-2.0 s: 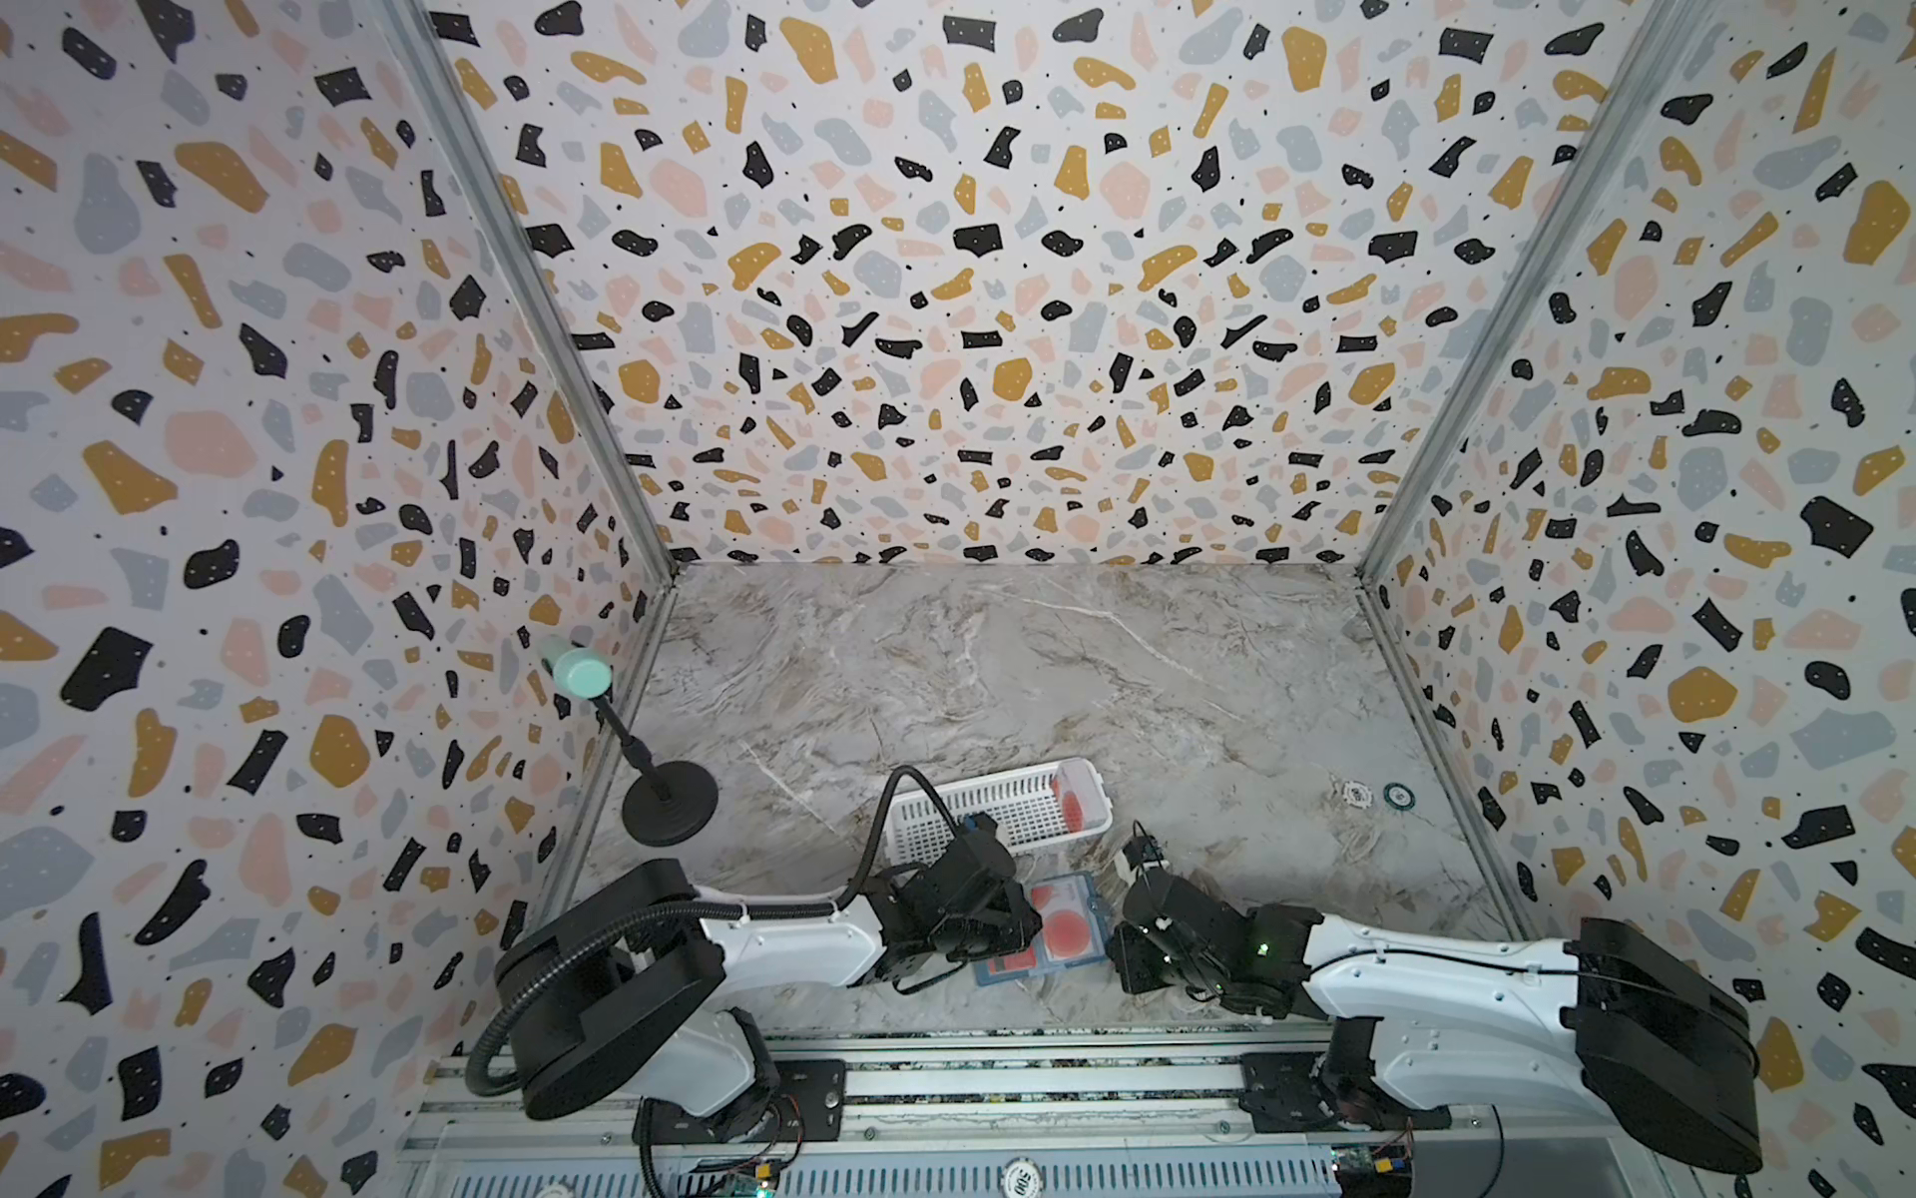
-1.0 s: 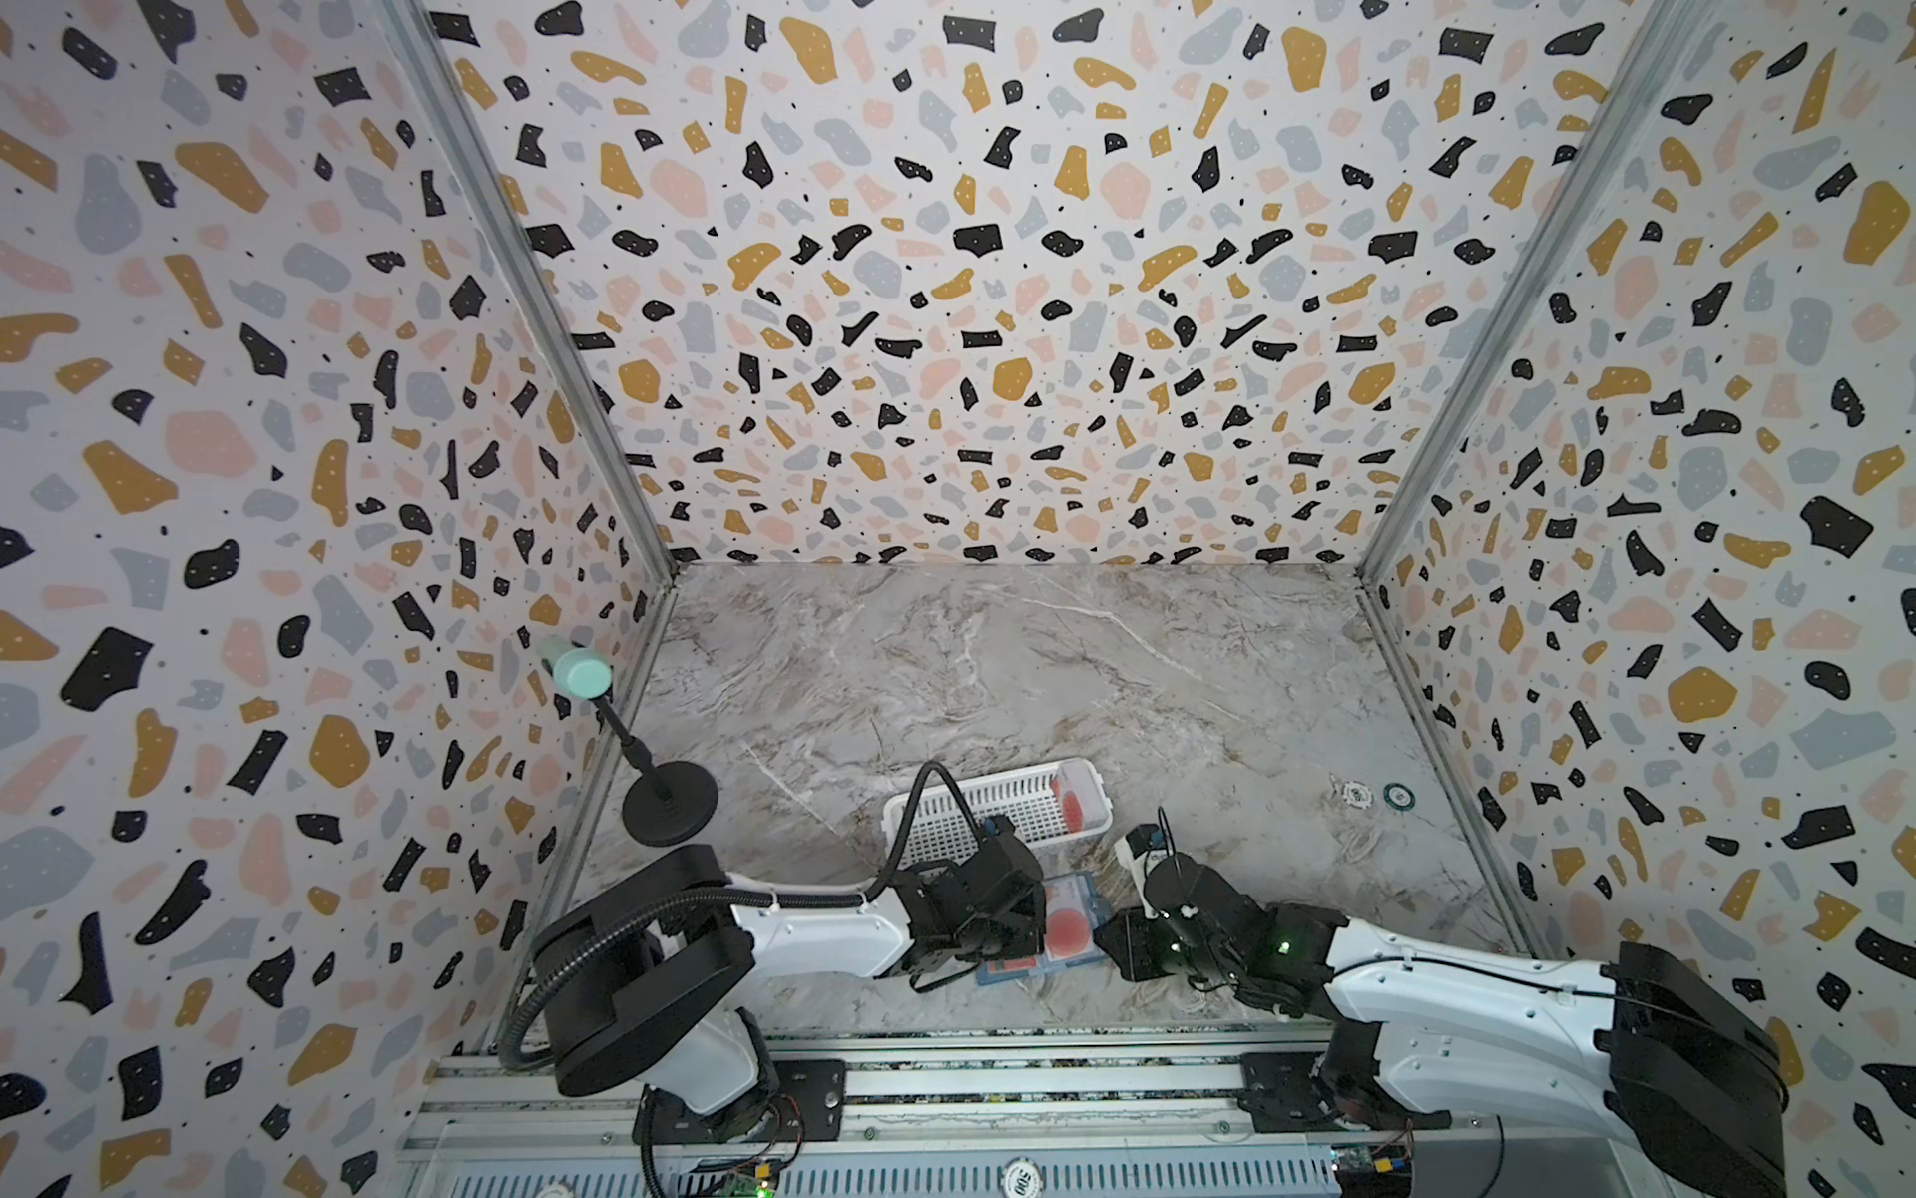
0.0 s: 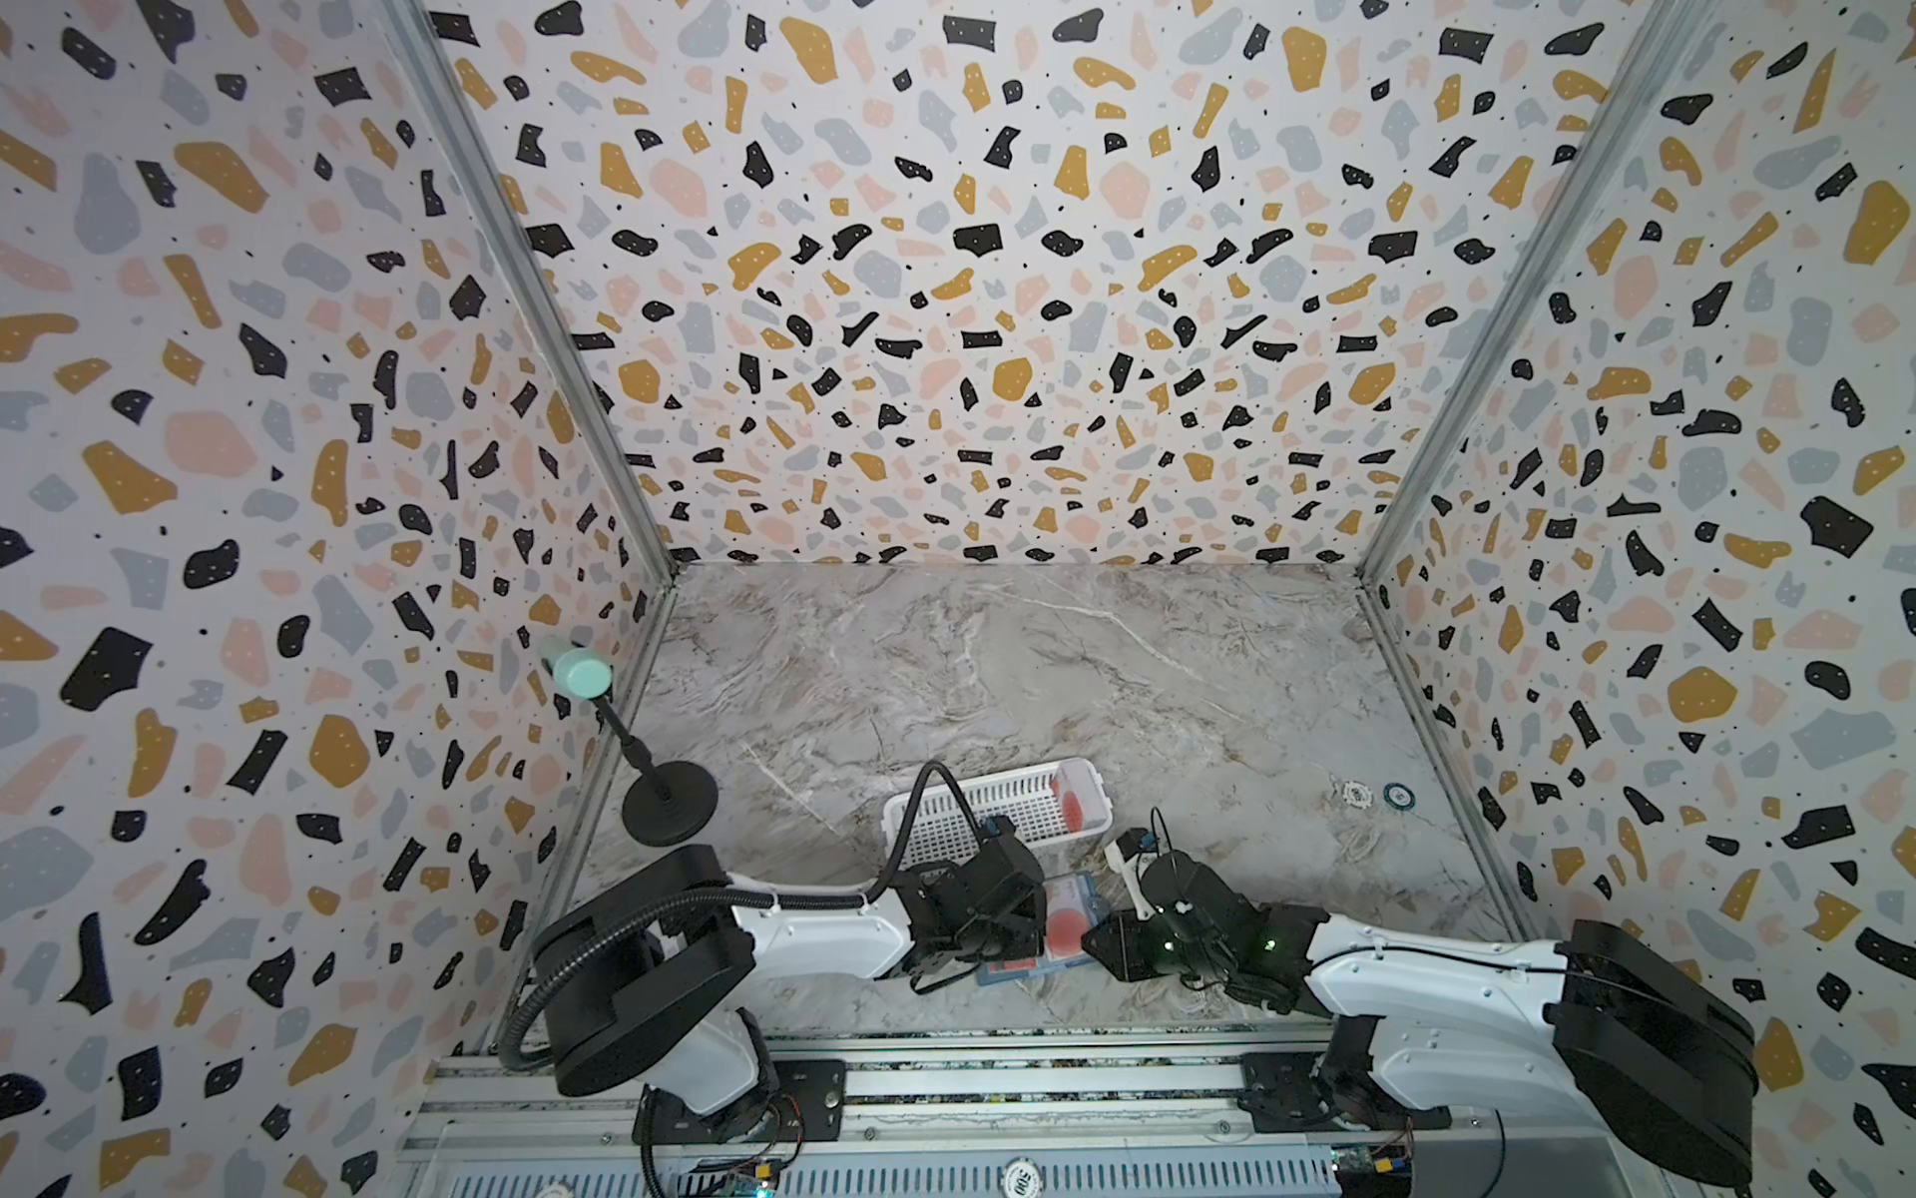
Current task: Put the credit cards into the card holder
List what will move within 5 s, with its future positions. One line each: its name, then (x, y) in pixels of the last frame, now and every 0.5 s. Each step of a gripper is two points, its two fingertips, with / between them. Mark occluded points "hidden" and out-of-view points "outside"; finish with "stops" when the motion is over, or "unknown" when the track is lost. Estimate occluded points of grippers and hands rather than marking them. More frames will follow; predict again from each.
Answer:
red and white card: (1063, 919) (1063, 919) (1060, 916) (1012, 931) stops
robot's left gripper: (1037, 931)/(1039, 930) (1038, 930)/(1040, 930) (1038, 918)/(1045, 917) (985, 872)/(998, 869) (959, 873)/(975, 868) (985, 850)/(1003, 847) (1037, 819)/(1051, 819) stops
robot's right gripper: (1079, 939)/(1090, 939) (1076, 933)/(1085, 932) (1072, 935)/(1080, 933) (1029, 926)/(1043, 922) (1004, 926)/(1024, 918) (1056, 852)/(1084, 847) (1078, 798)/(1114, 793) (1072, 798)/(1110, 792) (1064, 802)/(1098, 797) stops

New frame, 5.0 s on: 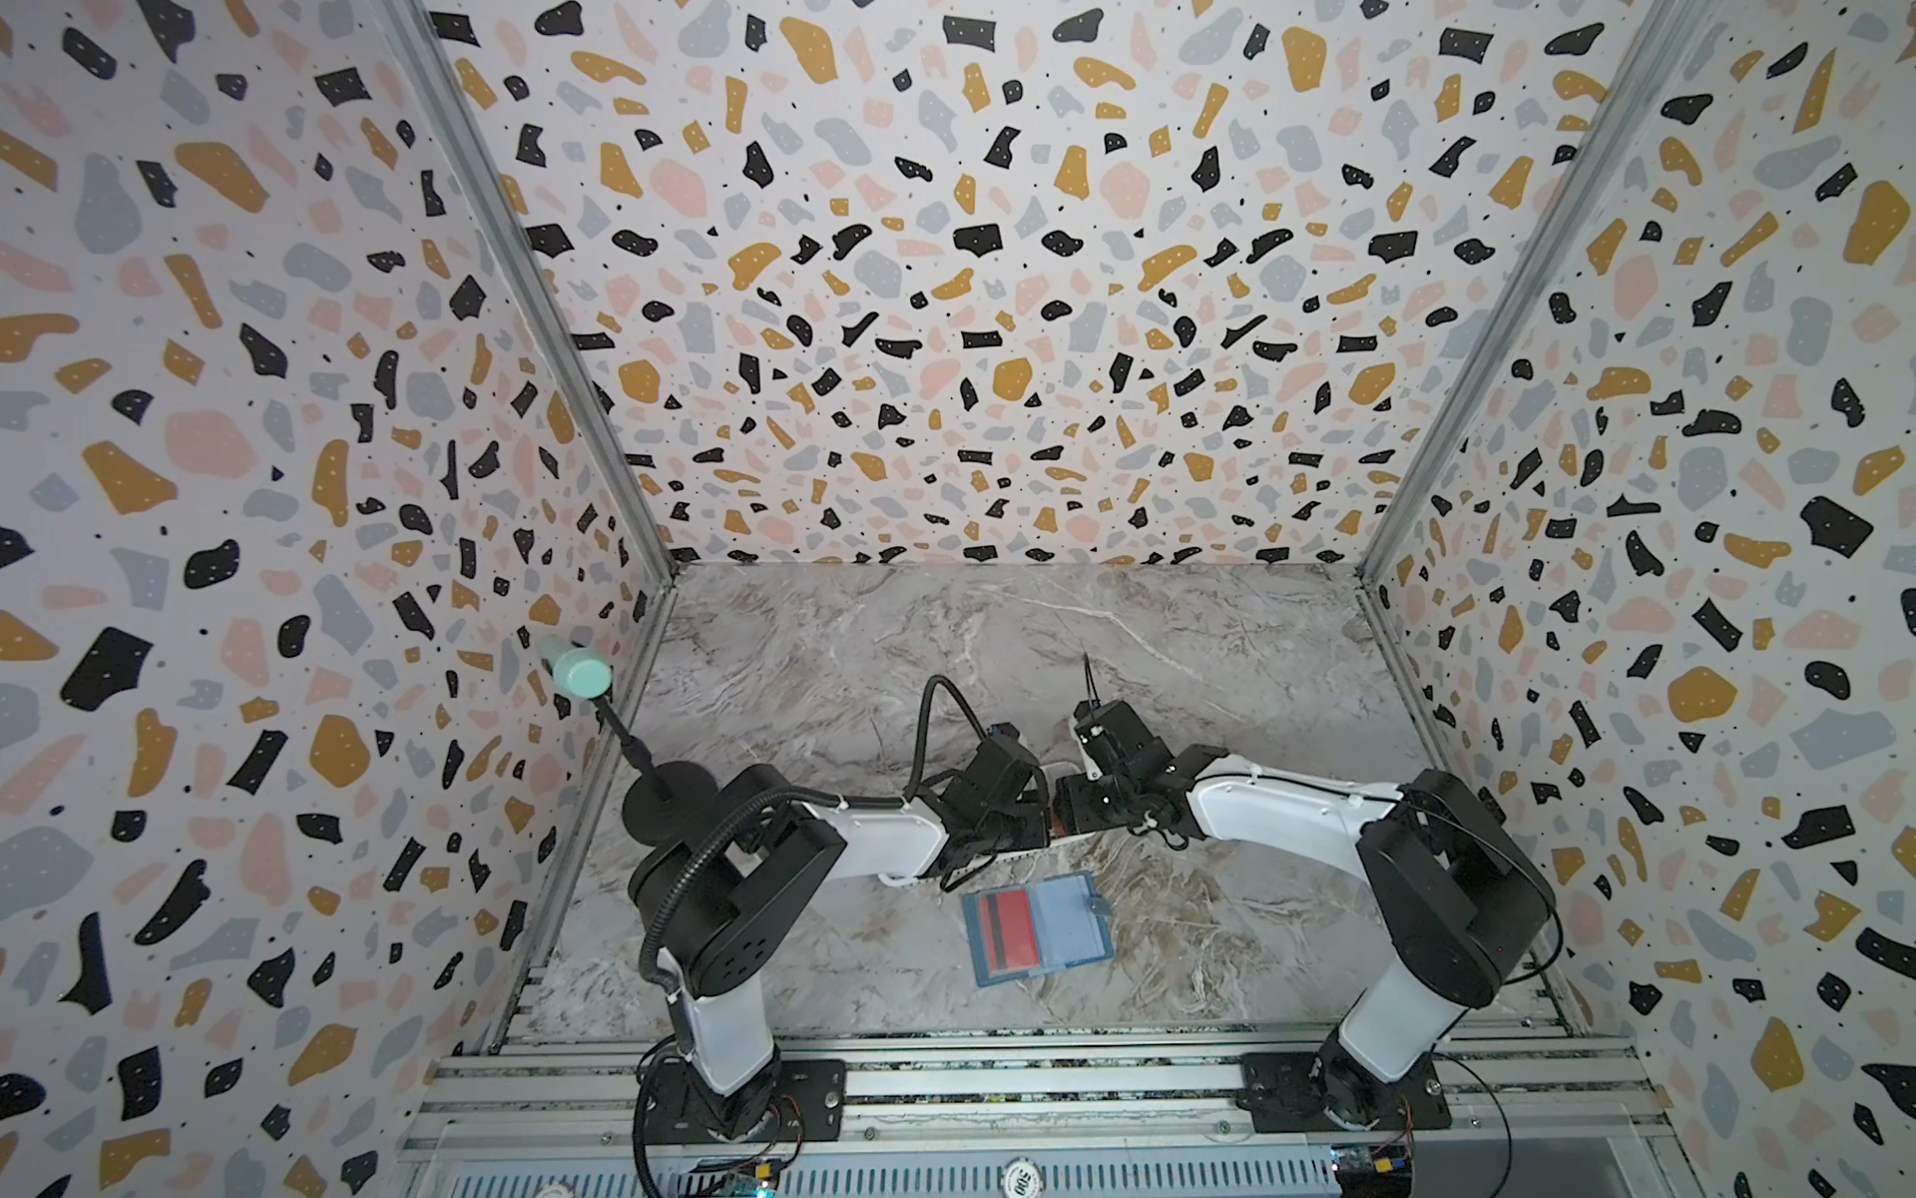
robot's right gripper: (1055, 801)/(1095, 796) (1056, 797)/(1096, 792) (1063, 790)/(1101, 785) (1065, 788)/(1103, 783) (1069, 782)/(1100, 778) (1071, 786)/(1079, 785) (1074, 787)/(1074, 787) (1064, 796)/(1064, 796) (1061, 801)/(1064, 800) (1071, 778)/(1071, 778) (1105, 792)/(1105, 792)

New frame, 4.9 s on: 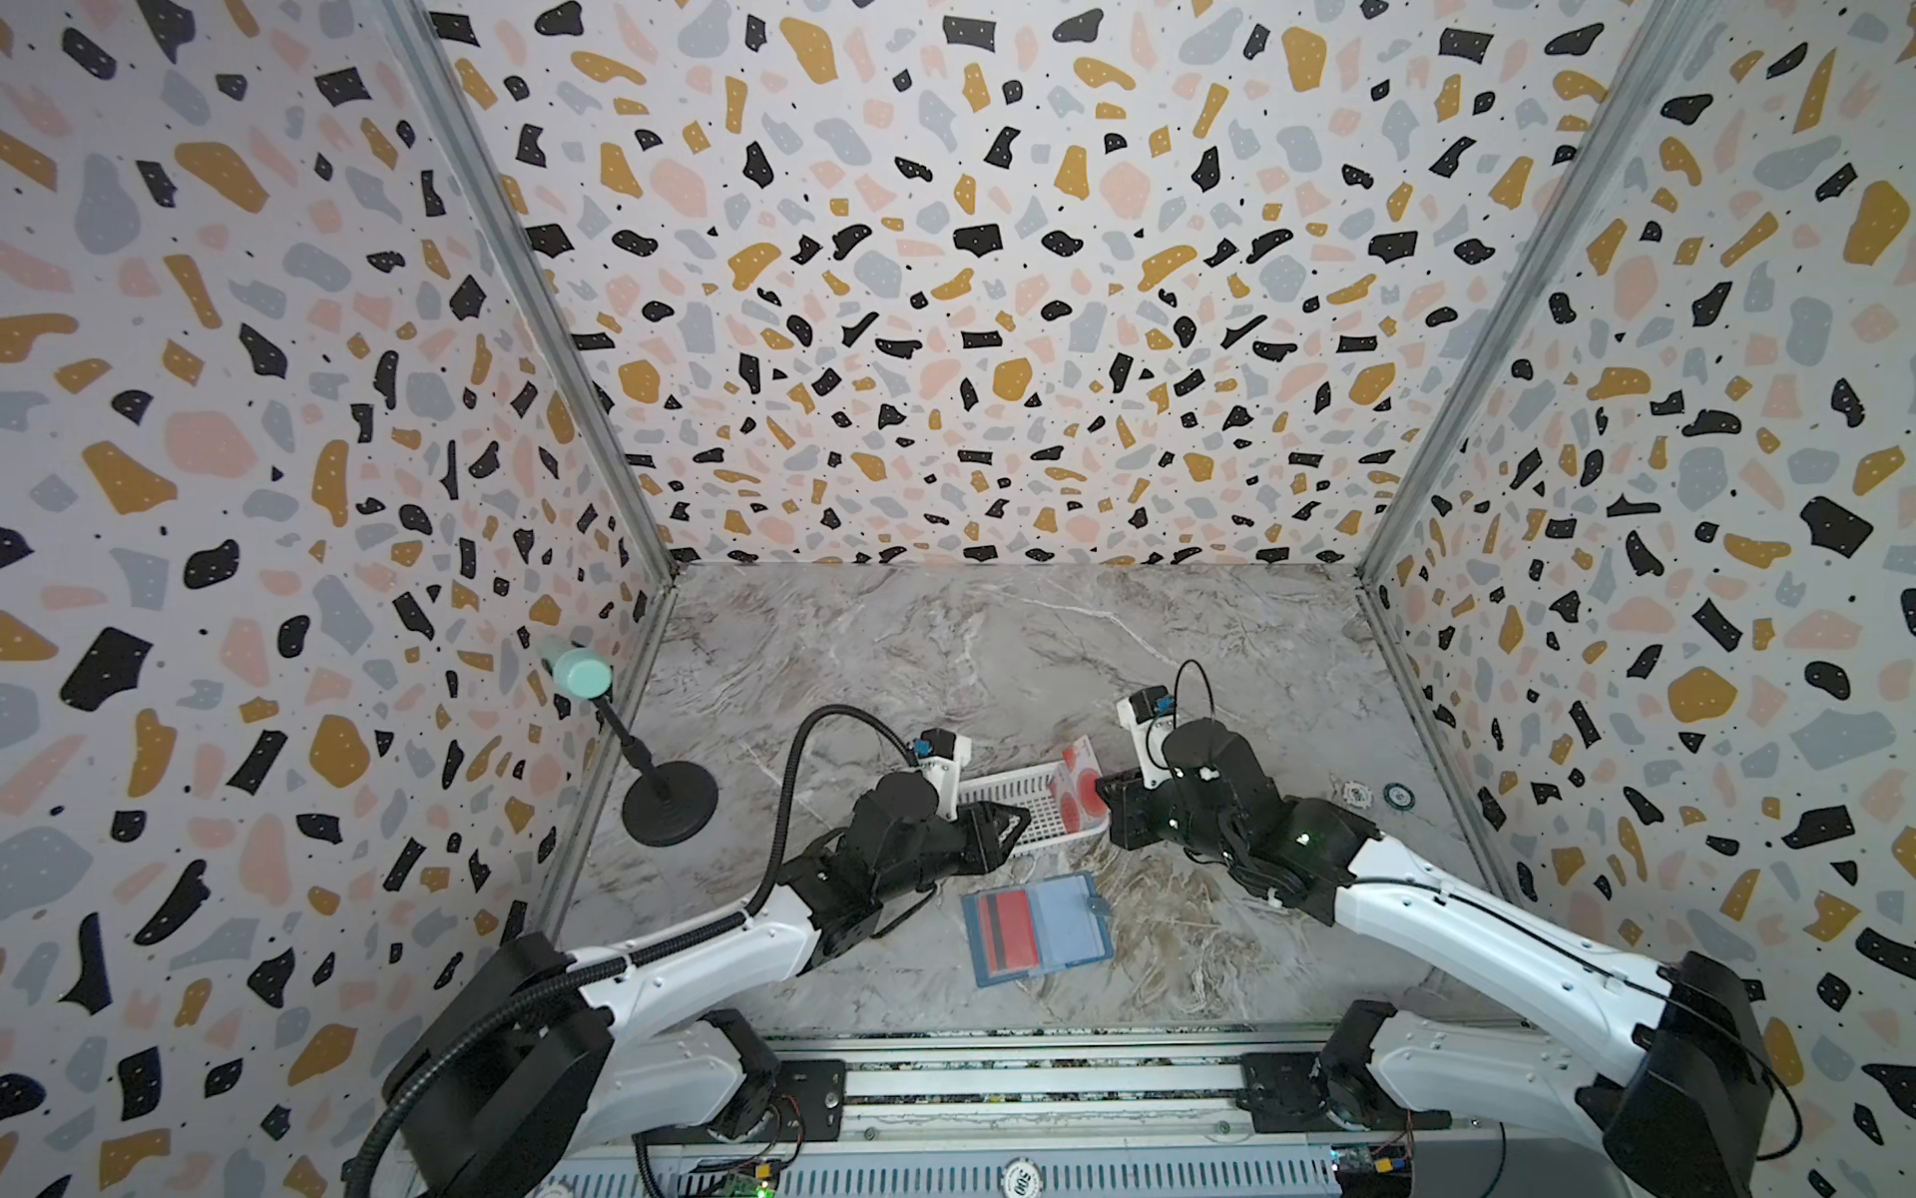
red and white card: (1081, 779) (1099, 812) (1104, 812) (1090, 828) (1082, 838) (1056, 864) (1026, 897) (1020, 906) (1018, 914) stops
robot's left gripper: (1010, 819)/(1030, 817) (1032, 845)/(1045, 843) (1051, 841)/(1058, 841) (1061, 840)/(1065, 841) (1069, 843)/(1069, 843) (1040, 865)/(1040, 865) (1011, 898)/(1011, 898) (1008, 907)/(1009, 907) (1009, 914)/(1009, 914) stops
robot's right gripper: (1099, 782)/(1099, 782) (1119, 817)/(1120, 817) (1131, 823)/(1131, 823) (1114, 838)/(1115, 838) (1113, 852)/(1114, 851) (1099, 905)/(1108, 903) (1106, 936)/(1121, 935) (1102, 941)/(1115, 939) stops

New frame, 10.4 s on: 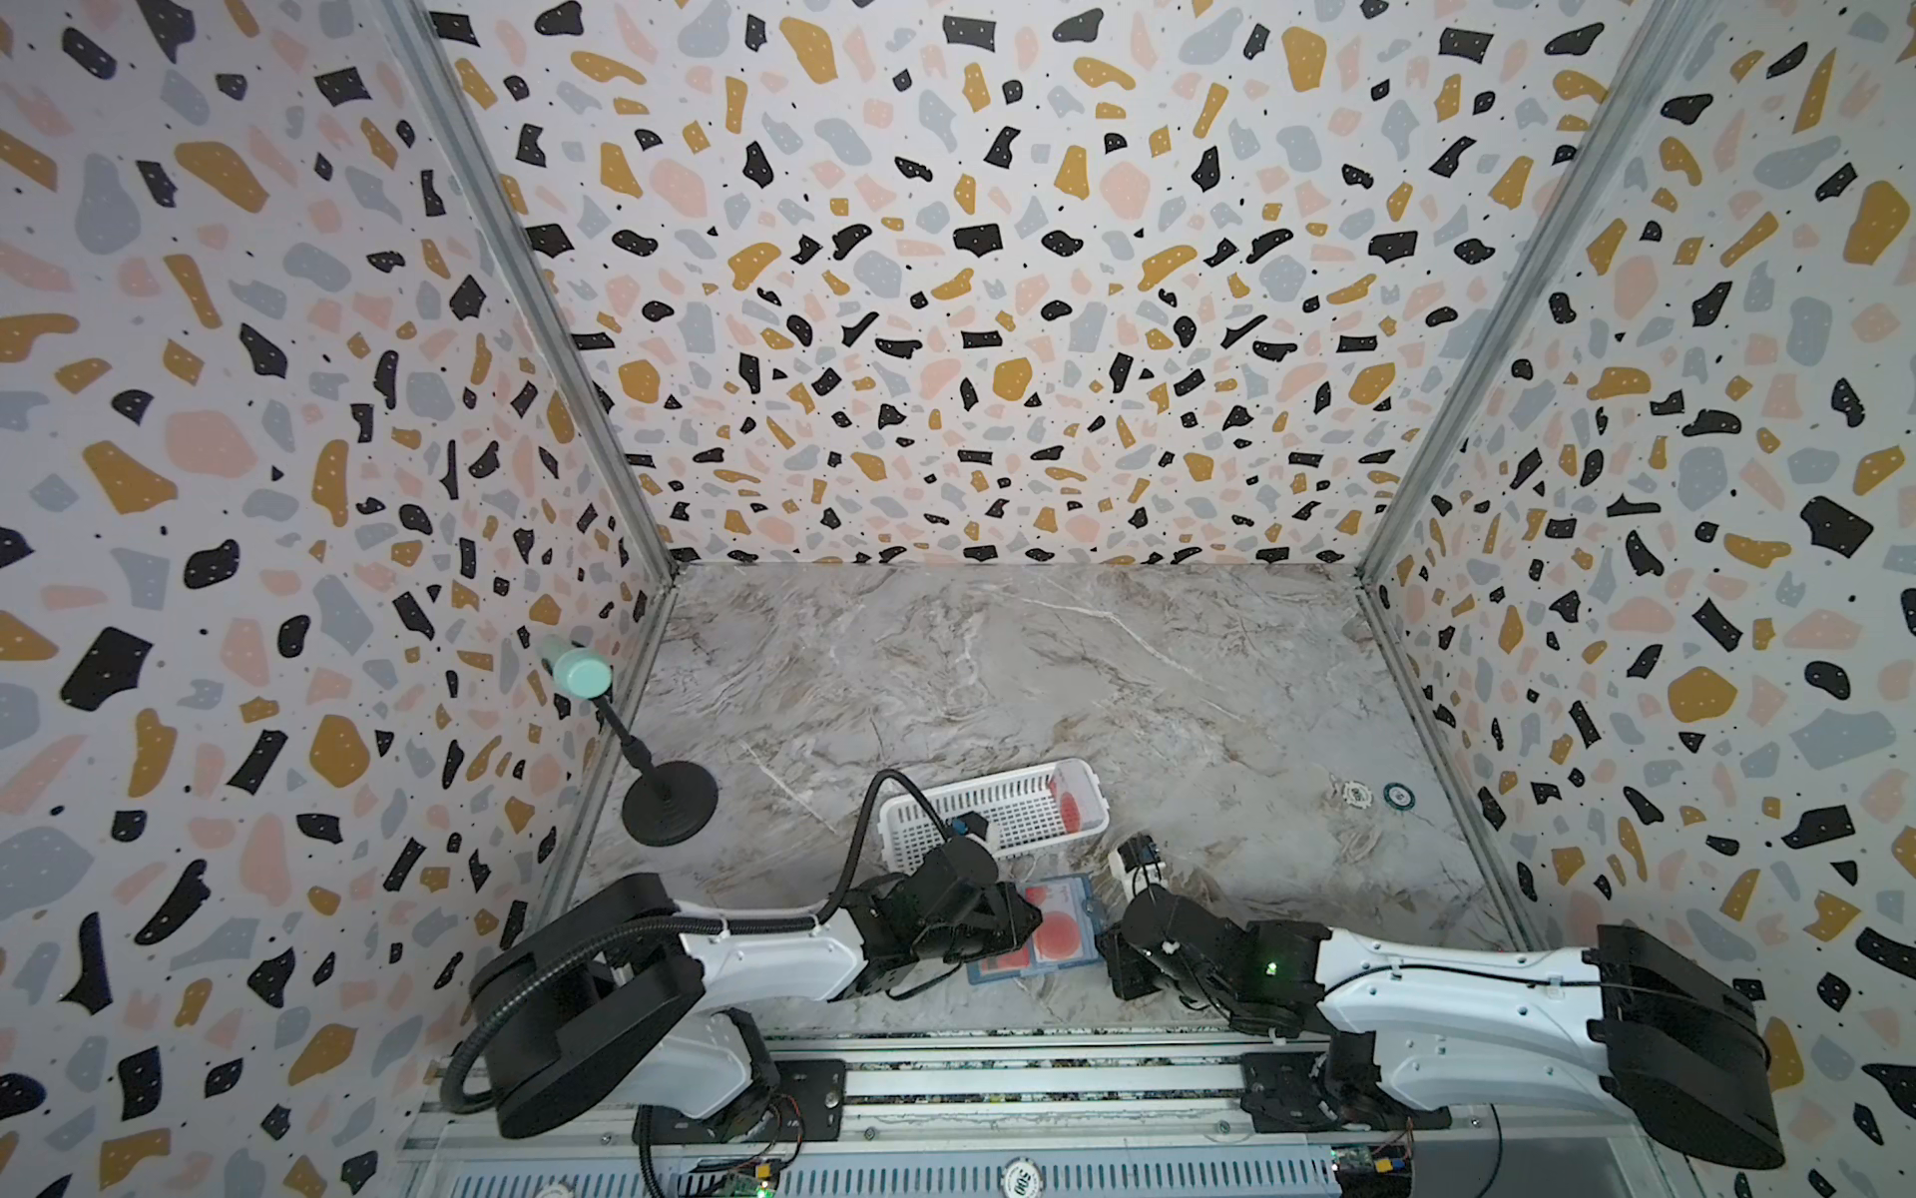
robot's right gripper: (1092, 938)/(1100, 937) (1086, 920)/(1099, 916) (1090, 915)/(1099, 913) (1083, 937)/(1092, 935) (1079, 936)/(1088, 934) (1079, 934)/(1090, 933) (1074, 936)/(1083, 935) (1082, 931)/(1091, 931) (1084, 934)/(1093, 934) (1079, 929)/(1086, 930) (1053, 930)/(1067, 928)

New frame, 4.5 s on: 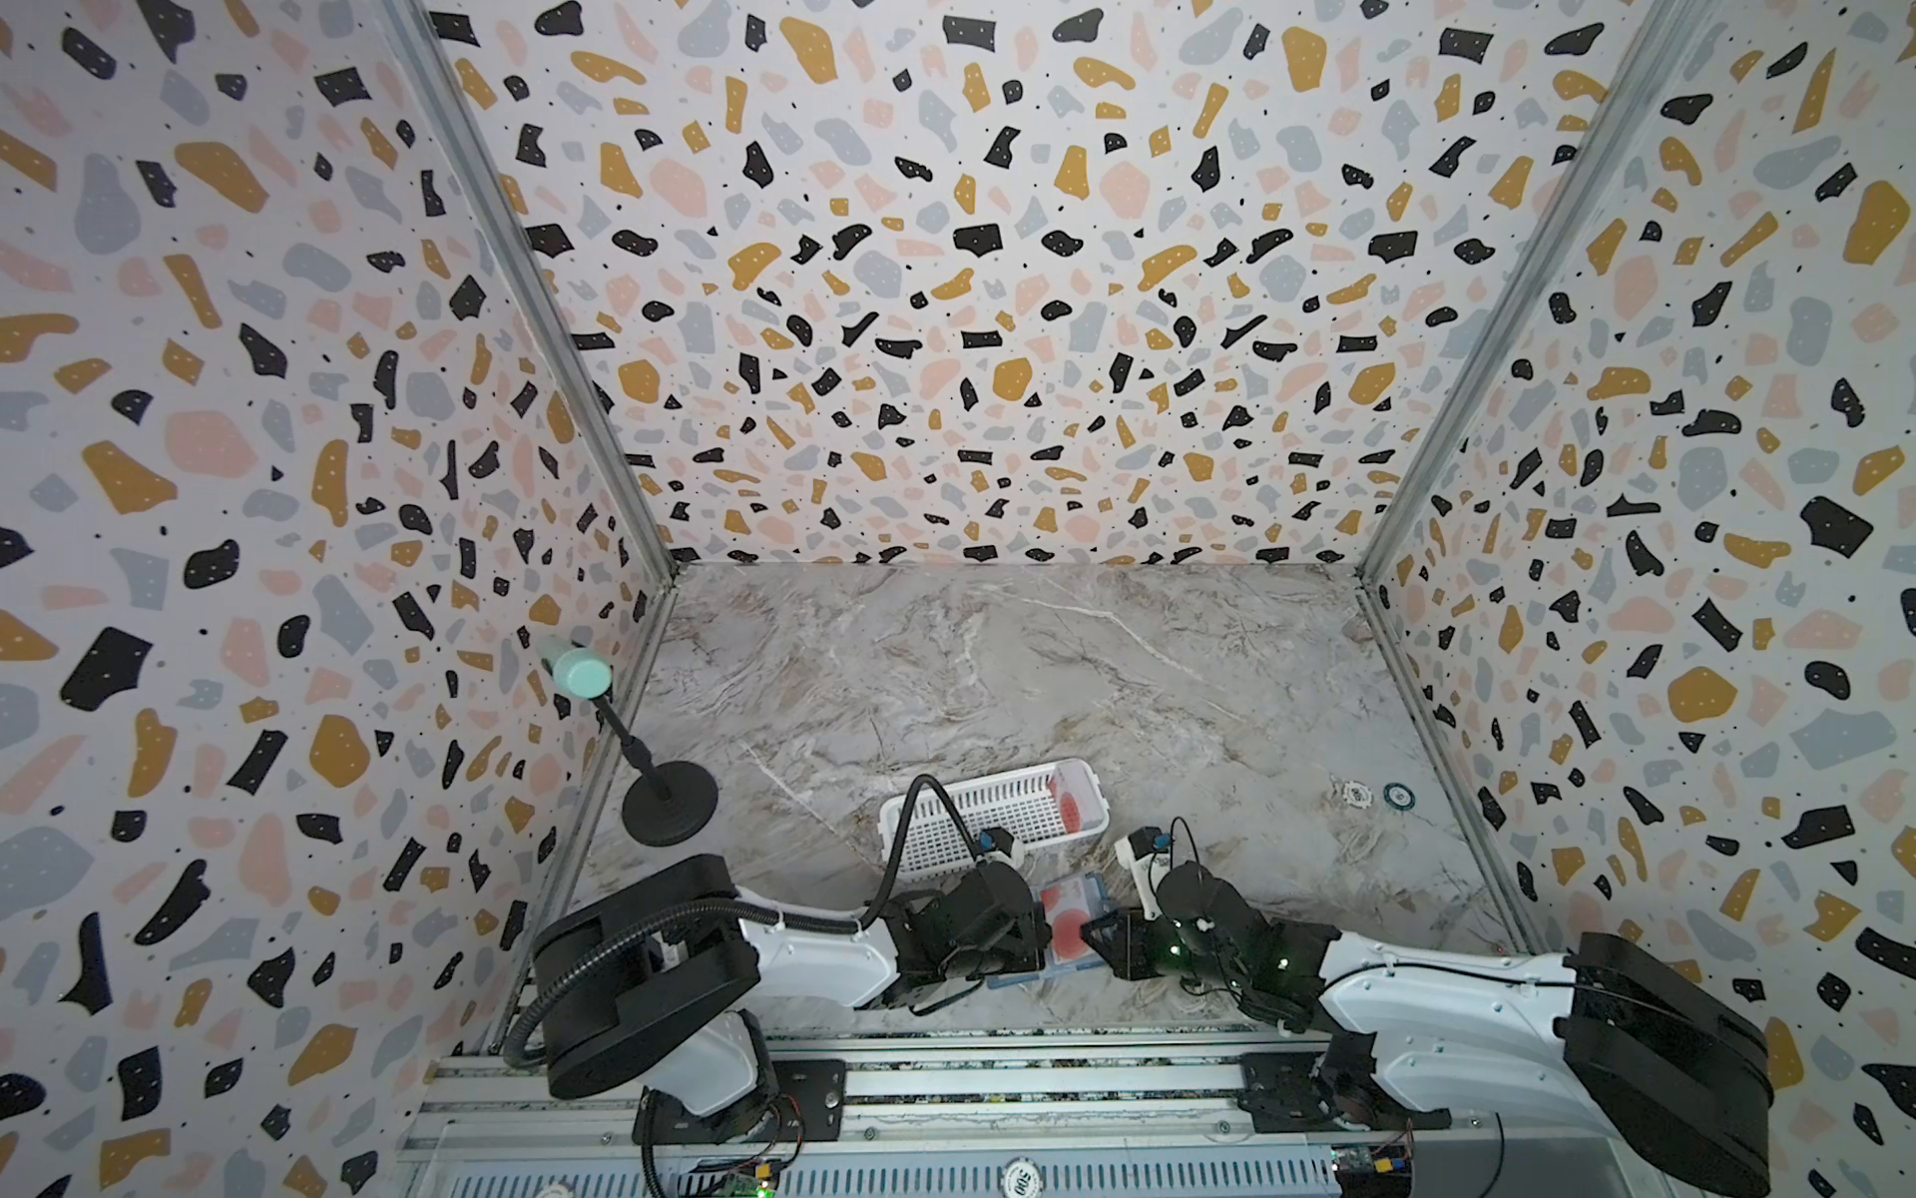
red and white card: (1066, 919) (1035, 927) stops
robot's left gripper: (1049, 935)/(1050, 935) (1016, 898)/(1022, 897) (964, 883)/(976, 879) (985, 862)/(999, 861) (1018, 828)/(1029, 828) (1038, 816)/(1046, 815) (1045, 815)/(1051, 815) (1051, 811)/(1058, 810) stops
robot's right gripper: (1079, 929)/(1086, 929) (1049, 930)/(1064, 928) (1001, 930)/(1030, 920) (1038, 870)/(1069, 863) (1087, 786)/(1127, 782) (1069, 795)/(1113, 789) (1061, 793)/(1104, 788) (1060, 786)/(1102, 782) (1067, 787)/(1106, 783) stops

